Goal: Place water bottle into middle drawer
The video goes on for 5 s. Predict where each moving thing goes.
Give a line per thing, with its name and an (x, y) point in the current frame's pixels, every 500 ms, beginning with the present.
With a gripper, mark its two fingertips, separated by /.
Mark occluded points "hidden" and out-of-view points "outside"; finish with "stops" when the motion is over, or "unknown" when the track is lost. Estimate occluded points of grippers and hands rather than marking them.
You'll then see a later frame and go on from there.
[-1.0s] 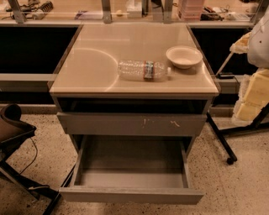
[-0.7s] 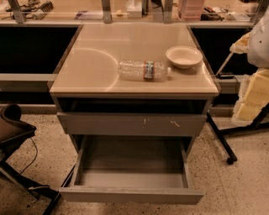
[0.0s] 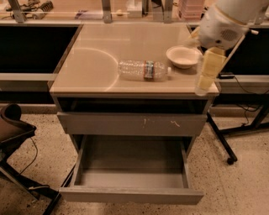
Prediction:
clear plastic water bottle: (144, 70) (144, 70) (144, 70) (144, 70) (144, 70) (144, 70) (144, 70) (144, 69) (144, 67) (149, 59) (159, 64)
robot gripper with yellow fingers: (200, 93)/(184, 44) (160, 80)/(151, 43) (145, 77)/(139, 43) (143, 77)/(139, 43) (147, 82)/(144, 50) (146, 86)/(143, 55) (144, 84)/(143, 59) (142, 80)/(142, 61) (142, 76)/(142, 58) (148, 71)/(149, 49) (157, 77)/(159, 53)

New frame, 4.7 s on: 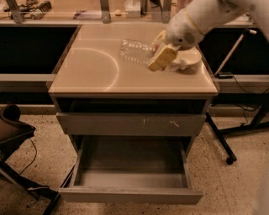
clear plastic water bottle: (152, 56) (163, 67) (174, 79) (174, 95) (181, 123) (189, 135) (184, 144) (175, 155) (165, 159) (160, 161) (160, 163)
robot gripper with yellow fingers: (150, 69)/(152, 45) (160, 81)/(162, 57) (171, 94)/(172, 69) (169, 108)/(172, 85) (177, 135)/(182, 114) (184, 146)/(191, 126) (179, 154)/(186, 136) (170, 163)/(177, 147) (160, 166)/(166, 152) (155, 168)/(161, 154) (156, 170)/(161, 156)

